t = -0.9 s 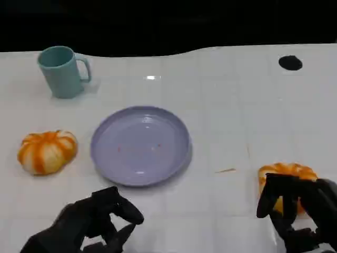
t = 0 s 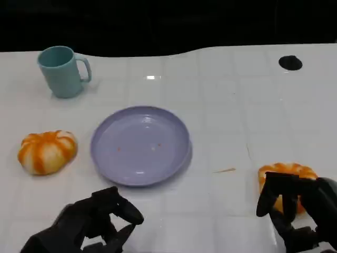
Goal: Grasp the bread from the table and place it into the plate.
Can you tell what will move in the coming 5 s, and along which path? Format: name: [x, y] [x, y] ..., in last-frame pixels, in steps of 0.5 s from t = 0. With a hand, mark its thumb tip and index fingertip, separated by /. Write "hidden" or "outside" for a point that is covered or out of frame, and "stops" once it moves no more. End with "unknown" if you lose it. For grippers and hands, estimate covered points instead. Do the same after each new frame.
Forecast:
orange striped bread roll: [288, 189] [288, 189] [288, 189] [288, 189] [286, 183] [284, 176] [282, 169] [263, 153] [226, 141] [190, 132] [161, 134]
left robot hand: [133, 225]/[142, 221] [133, 225]/[142, 221] [136, 226]/[145, 222] [139, 226]/[148, 222] [140, 226]/[148, 222] [140, 226]/[148, 222] [140, 227]/[148, 222] [141, 227]/[150, 223] [141, 228]/[150, 224] [141, 231]/[149, 227] [140, 233]/[149, 229]
right robot hand: [271, 210]/[259, 215] [271, 205]/[254, 196] [280, 211]/[259, 180] [289, 217]/[265, 165] [285, 208]/[265, 161] [278, 196]/[263, 160] [272, 186]/[261, 159] [252, 174]/[245, 147] [215, 163]/[207, 137] [180, 152]/[172, 127] [156, 147]/[146, 118]

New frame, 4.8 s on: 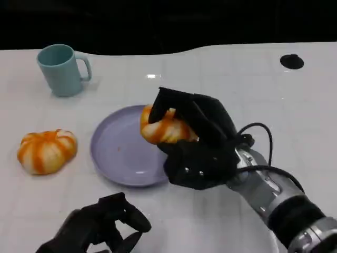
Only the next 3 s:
orange striped bread roll: [169, 126] [148, 146] [135, 158] stops
right robot hand: [158, 145]/[151, 121] [151, 150]/[140, 112] [159, 159]/[144, 113] [188, 177]/[171, 129] [221, 192]/[201, 152] [260, 201]/[243, 196] [281, 217]/[265, 222]

